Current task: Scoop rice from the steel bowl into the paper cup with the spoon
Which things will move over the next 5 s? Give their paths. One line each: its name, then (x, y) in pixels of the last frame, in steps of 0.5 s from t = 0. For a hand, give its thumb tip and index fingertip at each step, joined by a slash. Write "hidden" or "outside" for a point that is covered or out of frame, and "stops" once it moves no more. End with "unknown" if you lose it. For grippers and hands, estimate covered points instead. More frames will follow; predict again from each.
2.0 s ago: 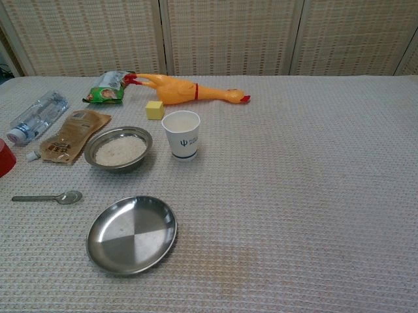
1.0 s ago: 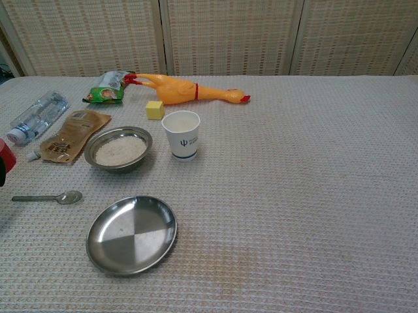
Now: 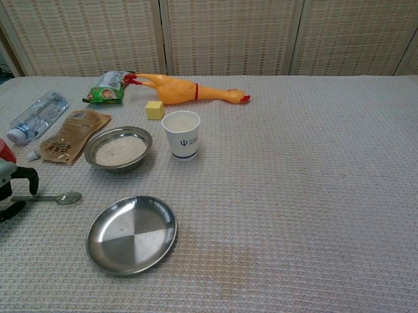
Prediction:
metal spoon: (47, 198) (47, 198) (45, 202) (39, 183) (51, 145) (73, 128) (91, 133) (103, 139) (105, 142) (96, 135) (98, 116)
left robot hand: (24, 203)/(33, 193) (25, 203)/(31, 196) (25, 202)/(30, 194) (17, 181)/(22, 174) (29, 141)/(34, 134) (51, 122)/(56, 115) (72, 125)/(77, 119) (84, 133)/(89, 127) (85, 136)/(90, 130) (75, 131)/(79, 125) (77, 114)/(81, 109)

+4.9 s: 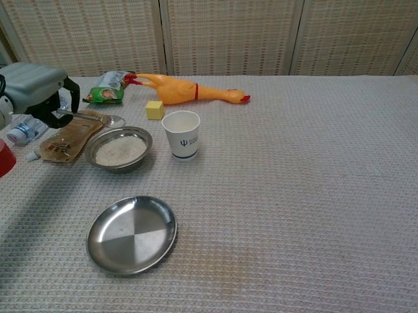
metal spoon: (92, 118) (123, 109) (146, 113) (153, 113) (160, 108) (162, 107) (165, 105) (162, 104) (155, 103) (146, 82) (87, 129)
left robot hand: (71, 117)/(74, 112) (101, 107)/(105, 102) (125, 109)/(129, 104) (132, 107)/(136, 101) (138, 100)/(142, 94) (140, 96)/(145, 90) (143, 93)/(148, 86) (141, 91)/(146, 84) (137, 89)/(142, 83) (121, 68)/(127, 61) (64, 122)/(69, 116)

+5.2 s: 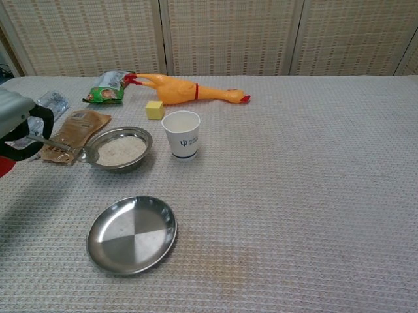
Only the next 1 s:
metal spoon: (63, 148) (51, 181) (49, 188)
left robot hand: (41, 143)/(46, 138) (27, 177)/(41, 164) (5, 153)/(26, 125)

